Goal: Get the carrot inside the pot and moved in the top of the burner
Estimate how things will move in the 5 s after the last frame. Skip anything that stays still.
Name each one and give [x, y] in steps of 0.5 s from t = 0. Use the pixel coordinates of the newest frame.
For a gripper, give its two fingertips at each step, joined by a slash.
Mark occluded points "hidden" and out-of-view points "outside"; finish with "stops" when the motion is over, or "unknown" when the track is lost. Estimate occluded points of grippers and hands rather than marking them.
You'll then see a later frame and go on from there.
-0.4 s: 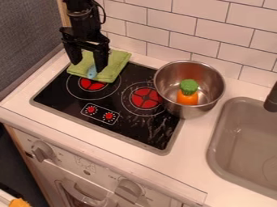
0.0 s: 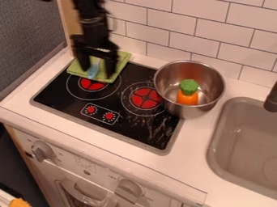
orange toy carrot with green top: [188, 94] [191, 96] [195, 98] [191, 99] [183, 98] [180, 98] [183, 98] [179, 90] [173, 65] [163, 52] [153, 59]
black robot gripper: [85, 70]/[109, 77] [129, 78]/[152, 88] [174, 86]/[194, 99] [188, 88]/[204, 99] [182, 85]/[193, 92] [170, 84]/[187, 95] [164, 85]/[186, 101] [167, 84]/[181, 94] [160, 56]/[175, 64] [151, 44]/[165, 51] [143, 52]/[157, 59]

